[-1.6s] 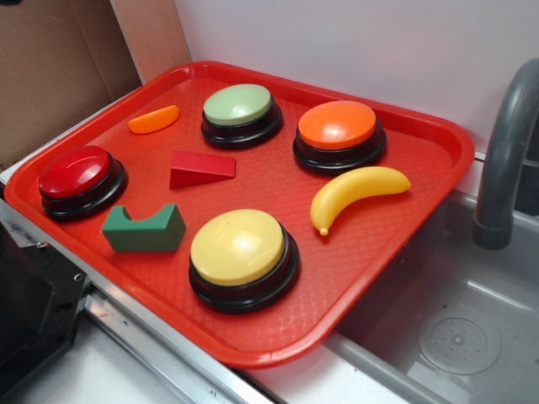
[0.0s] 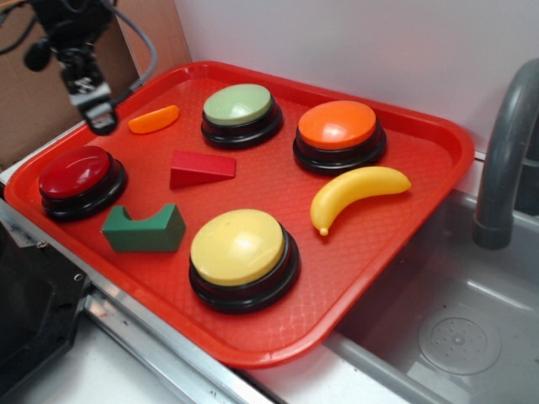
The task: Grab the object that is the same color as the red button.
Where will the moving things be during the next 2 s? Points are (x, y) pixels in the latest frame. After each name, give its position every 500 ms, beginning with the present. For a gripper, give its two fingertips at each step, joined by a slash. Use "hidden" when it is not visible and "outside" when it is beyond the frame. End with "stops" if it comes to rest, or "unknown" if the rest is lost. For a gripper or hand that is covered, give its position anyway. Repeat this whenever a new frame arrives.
red wedge block: (200, 168) (200, 168) (200, 168) (169, 145) (116, 105)
robot's right gripper: (98, 96)/(111, 127) (168, 144)/(186, 178) (185, 158)/(200, 192) (189, 162)/(199, 190) (96, 102)/(126, 119)

